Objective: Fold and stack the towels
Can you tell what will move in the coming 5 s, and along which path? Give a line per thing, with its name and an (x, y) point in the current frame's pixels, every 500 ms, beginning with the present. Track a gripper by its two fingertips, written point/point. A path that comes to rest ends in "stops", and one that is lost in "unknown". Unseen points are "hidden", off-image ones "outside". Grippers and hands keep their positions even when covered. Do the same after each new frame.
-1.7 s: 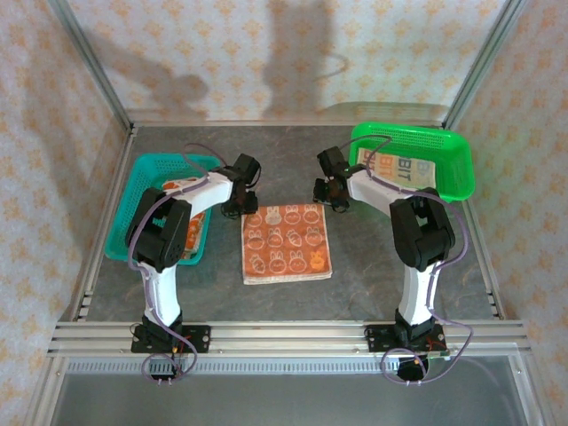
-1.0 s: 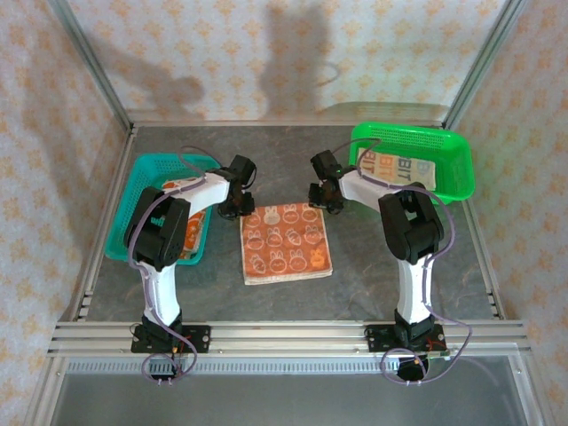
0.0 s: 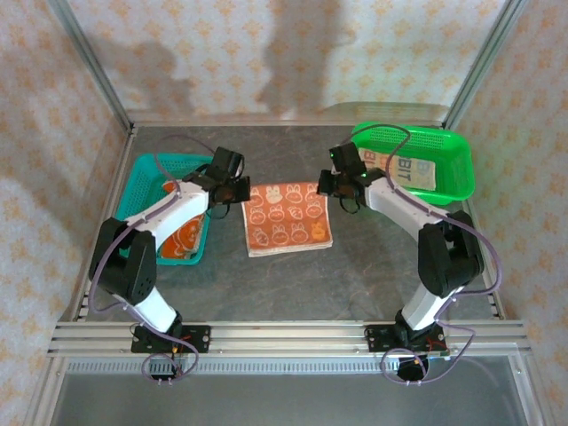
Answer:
orange rabbit-print towel: (287, 217) (287, 228) (288, 233) (288, 233) (287, 234) (287, 234) (287, 234) stops
robot's left gripper: (242, 191)/(242, 191) (236, 224)/(253, 225) (233, 237)/(245, 235) (234, 246)/(243, 244) (234, 246)/(243, 244) (239, 243)/(247, 242) (245, 241)/(245, 241) (244, 236)/(244, 236) (245, 254)/(245, 254) (239, 247)/(251, 244) (242, 250)/(250, 248)
robot's right gripper: (325, 185)/(325, 185) (323, 217)/(338, 218) (324, 225)/(335, 227) (325, 234)/(332, 236) (324, 235)/(331, 236) (324, 235)/(330, 236) (327, 238)/(328, 239) (330, 227)/(330, 227) (331, 236)/(331, 236) (323, 235)/(336, 236) (319, 232)/(330, 232)

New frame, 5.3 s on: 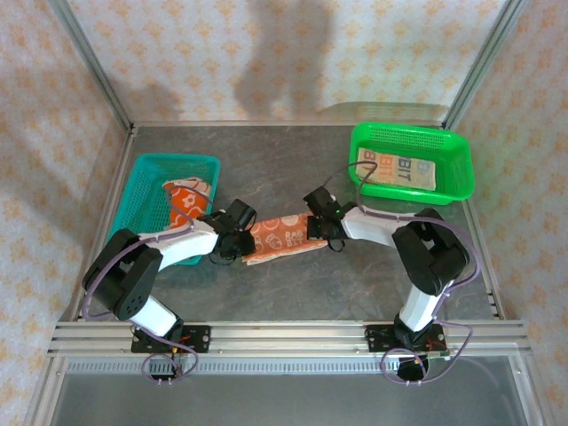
orange rabbit-print towel: (284, 238) (309, 204) (334, 169) (352, 147) (354, 148) (357, 149) (358, 153) (364, 158) (374, 162) (385, 165) (394, 168)
robot's left gripper: (242, 251)/(250, 249) (238, 239)/(256, 233) (229, 232)/(258, 222) (224, 233)/(252, 222) (223, 236)/(251, 225) (224, 237)/(252, 226) (223, 240)/(251, 229) (221, 242)/(248, 231) (221, 243)/(248, 232) stops
robot's right gripper: (318, 231)/(319, 231) (330, 203)/(330, 203) (349, 145)/(349, 145) (375, 119)/(375, 119) (381, 125)/(381, 125) (380, 124)/(380, 124) (392, 137)/(393, 137) (409, 148)/(410, 148) (418, 152)/(418, 152) (419, 147)/(419, 147) (414, 148)/(434, 151)

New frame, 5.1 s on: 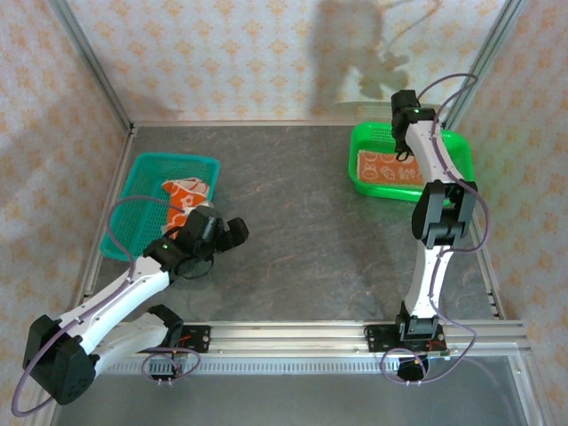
orange and white lion-and-flower towel: (182, 218) (182, 218) (182, 218) (182, 213) (185, 205) (243, 198) (325, 182) (311, 215) (297, 231) stops
robot's left gripper: (213, 240)/(241, 228) (168, 218)/(199, 201) (170, 233)/(186, 226) (175, 219)/(175, 219) (162, 170)/(162, 170) (259, 165)/(259, 165) (315, 116)/(315, 116) (276, 199)/(276, 199) (246, 237)/(267, 233) (228, 255)/(244, 250) (227, 273)/(237, 270)
robot's right gripper: (412, 149)/(434, 153) (380, 142)/(413, 154) (339, 170)/(371, 179) (328, 176)/(361, 184) (313, 180)/(346, 186) (331, 178)/(365, 185) (356, 179)/(390, 191) (346, 194)/(378, 204) (318, 229)/(331, 231) (301, 229)/(310, 229) (289, 237)/(297, 236)

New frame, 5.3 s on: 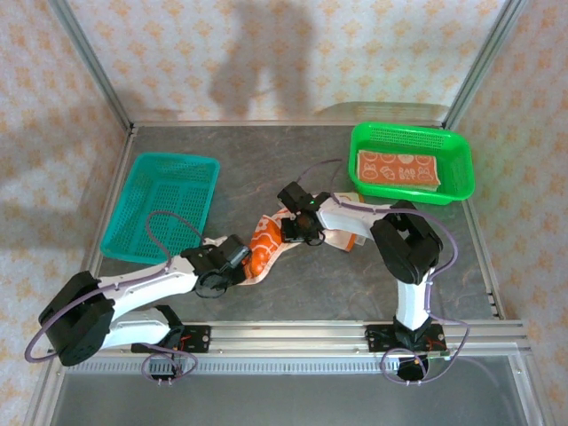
orange and white lion-and-flower towel: (297, 231) (297, 231) (297, 231) (297, 231) (302, 226) (296, 210) (286, 191) (283, 181) (282, 176) (284, 191) (285, 203)
robot's left gripper: (230, 276)/(239, 273) (232, 277)/(236, 276) (234, 276)/(234, 276) (234, 276)/(234, 276) (239, 250)/(239, 250) (233, 165)/(233, 165) (238, 144)/(238, 144) (226, 132)/(226, 132) (219, 138)/(219, 138) (231, 131)/(231, 131) (247, 134)/(247, 134)
robot's right gripper: (287, 238)/(295, 238) (286, 238)/(294, 237) (286, 235)/(293, 234) (287, 235)/(288, 235) (295, 217)/(295, 217) (321, 159)/(321, 159) (342, 147)/(342, 147) (341, 126)/(341, 126) (353, 125)/(354, 125) (356, 118)/(356, 118) (329, 118)/(329, 119)

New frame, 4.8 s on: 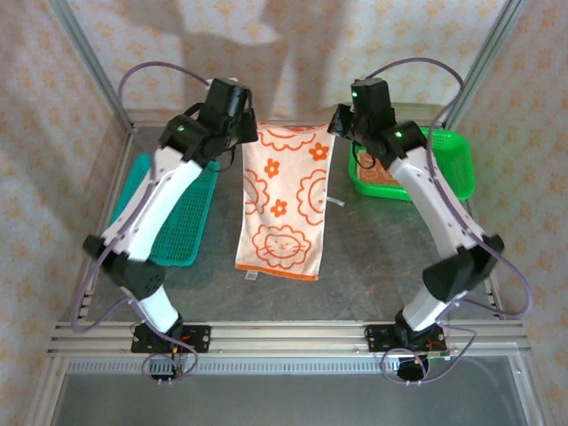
orange and white lion-and-flower towel: (285, 201) (284, 206) (284, 211) (284, 216) (284, 219) (284, 221) (284, 222) (284, 222) (285, 228) (287, 239) (288, 241)
robot's left gripper: (241, 123)/(241, 123) (244, 157)/(244, 157) (239, 185)/(239, 185) (240, 213)/(240, 213) (245, 216)/(245, 216) (242, 234)/(242, 234) (246, 245)/(246, 245) (244, 236)/(253, 235) (255, 248)/(255, 248) (256, 251)/(256, 251) (255, 211)/(255, 211)
robot's right gripper: (340, 118)/(340, 118) (321, 136)/(321, 136) (319, 182)/(319, 182) (324, 209)/(324, 209) (324, 208)/(324, 208) (323, 225)/(323, 225) (325, 239)/(325, 239) (321, 234)/(325, 235) (321, 246)/(321, 246) (327, 249)/(327, 249) (320, 208)/(320, 208)

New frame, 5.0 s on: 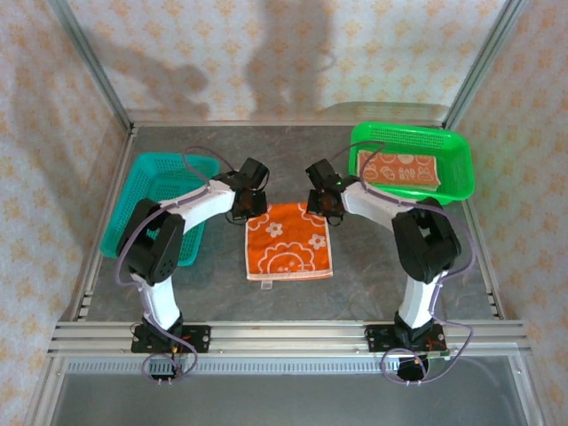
robot's left gripper: (255, 211)/(255, 211) (250, 214)/(250, 214) (243, 200)/(250, 199) (243, 208)/(251, 207) (249, 207)/(249, 207) (247, 204)/(247, 204) (246, 231)/(251, 231) (239, 243)/(255, 242) (243, 251)/(251, 249) (250, 250)/(255, 248) (253, 248)/(253, 248)
robot's right gripper: (320, 208)/(320, 208) (326, 208)/(326, 208) (320, 192)/(328, 193) (319, 201)/(325, 202) (321, 201)/(322, 201) (325, 197)/(325, 197) (327, 221)/(332, 221) (329, 224)/(341, 226) (328, 235)/(336, 236) (328, 240)/(334, 241) (331, 241)/(331, 241)

